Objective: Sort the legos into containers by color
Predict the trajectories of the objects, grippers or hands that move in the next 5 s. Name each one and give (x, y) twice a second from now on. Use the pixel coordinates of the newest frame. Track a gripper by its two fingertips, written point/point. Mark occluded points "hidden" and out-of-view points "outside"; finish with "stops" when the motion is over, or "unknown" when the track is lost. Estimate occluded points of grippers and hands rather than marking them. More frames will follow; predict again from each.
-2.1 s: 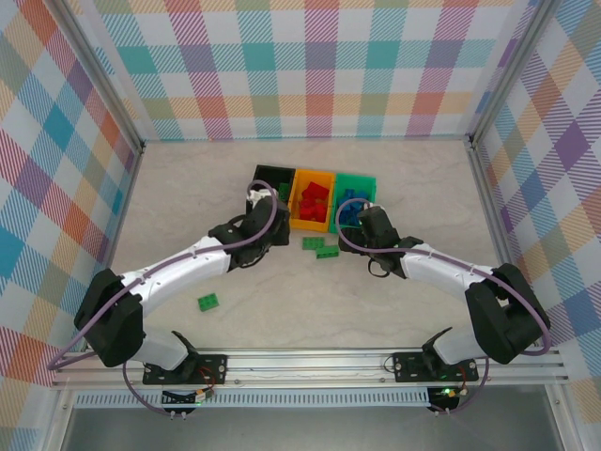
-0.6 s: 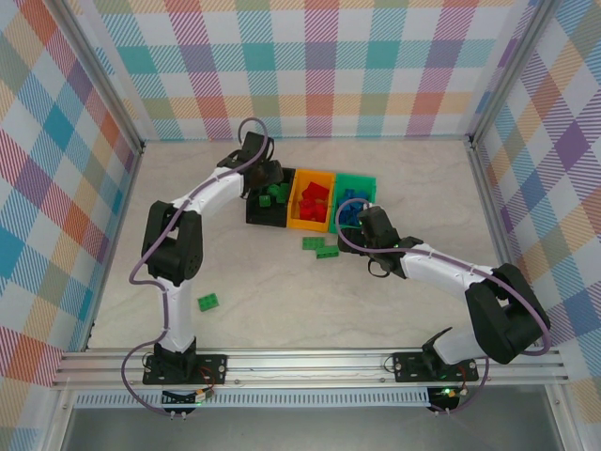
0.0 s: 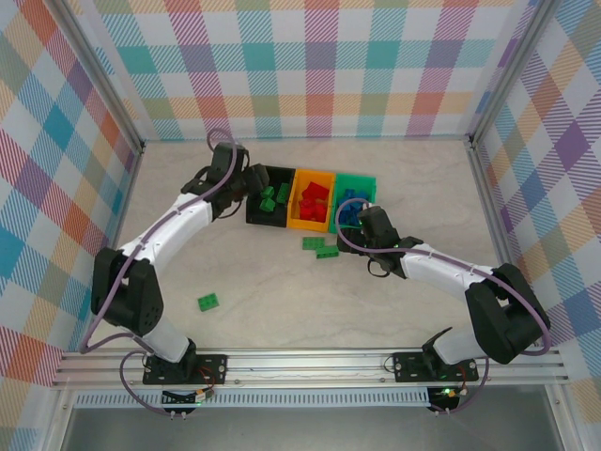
wide green lego brick: (208, 302) (208, 302) (208, 302) (208, 302) (212, 304) (216, 300) (227, 286) (248, 250) (266, 202) (269, 192) hidden
robot's left gripper: (243, 181)/(260, 176) (210, 246)/(229, 239) (193, 292)/(210, 284) (198, 310)/(218, 300) (200, 312)/(220, 303) (205, 309)/(220, 301) (221, 293)/(235, 285) (246, 254)/(259, 246) (265, 205)/(277, 198) (264, 193)/(281, 184) (265, 199)/(283, 190)

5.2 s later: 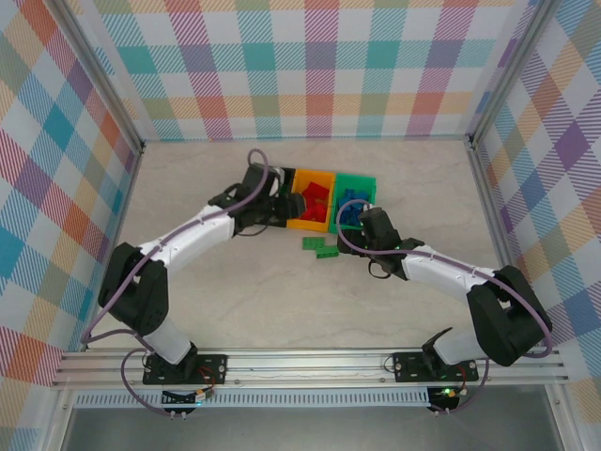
long green lego brick: (327, 252) (327, 252) hidden hidden hidden hidden (328, 244) (318, 230) hidden (276, 189) (276, 194)
robot's left gripper: (281, 209)/(301, 206) (306, 247)/(326, 253) (315, 252)/(334, 262) (322, 243)/(337, 256) (321, 243)/(335, 256) (321, 253)/(330, 261) (321, 254)/(326, 258) (305, 228)/(311, 230) (272, 194)/(279, 194) (266, 210)/(284, 207) (301, 239)/(324, 244)
robot's right gripper: (343, 238)/(367, 239) (349, 235)/(374, 237) (362, 232)/(386, 236) (362, 232)/(387, 237) (361, 233)/(385, 238) (361, 234)/(385, 238) (360, 234)/(384, 239) stops

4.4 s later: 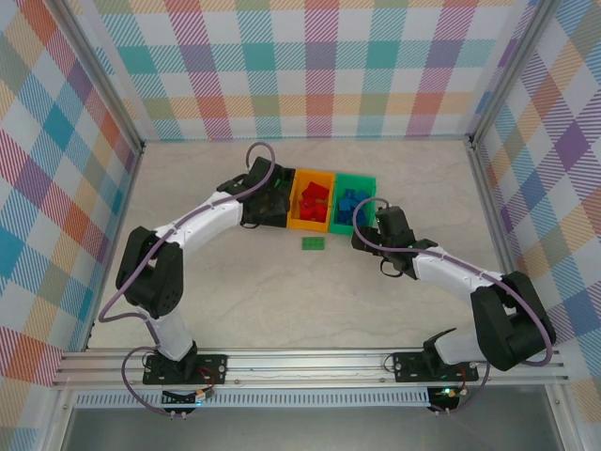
long green lego brick: (313, 243) hidden hidden hidden (323, 239) (325, 239) hidden hidden hidden hidden hidden
robot's left gripper: (264, 205)/(282, 203) (297, 234)/(319, 238) (296, 241)/(325, 249) (298, 243)/(325, 251) (302, 246)/(317, 250) (297, 244)/(312, 247) (298, 238)/(325, 243) (307, 235)/(334, 238) (312, 236)/(339, 238) (315, 244)/(342, 248) (319, 235)/(345, 242)

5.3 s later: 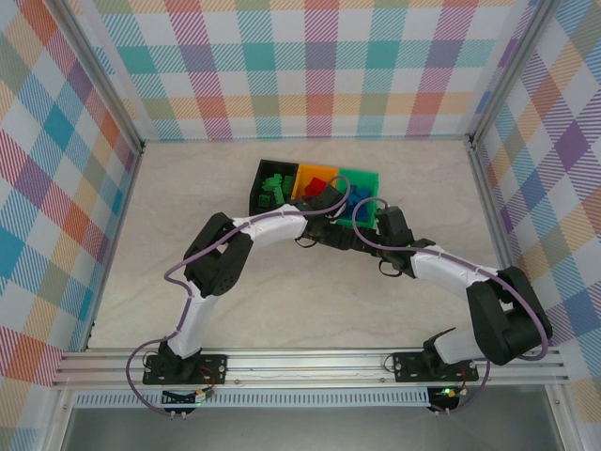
robot's left gripper: (322, 235)/(347, 242) (323, 236)/(347, 244) (329, 241)/(353, 251) (331, 226)/(355, 238) (326, 234)/(349, 246) (333, 232)/(349, 241) (330, 237)/(337, 241) (308, 203)/(315, 205) (262, 176)/(277, 175) (251, 192)/(271, 191) (208, 212)/(232, 206)
robot's right gripper: (355, 238)/(378, 243) (356, 240)/(379, 245) (374, 230)/(398, 238) (382, 230)/(404, 240) (381, 230)/(403, 240) (380, 230)/(402, 240) (379, 230)/(401, 240) (379, 230)/(400, 240) (377, 231)/(399, 241) (376, 230)/(397, 240) (379, 232)/(402, 240)

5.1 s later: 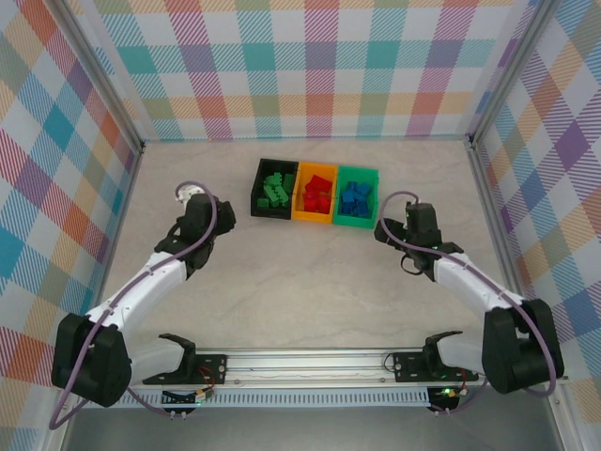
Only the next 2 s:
robot's left gripper: (195, 217)/(222, 208) (174, 232)/(207, 221) (189, 228)/(221, 225) (190, 219)/(222, 217) (191, 221)/(222, 219)
robot's right gripper: (383, 227)/(406, 235) (410, 214)/(444, 221) (401, 215)/(433, 218) (394, 220)/(425, 219) (394, 219)/(425, 218)

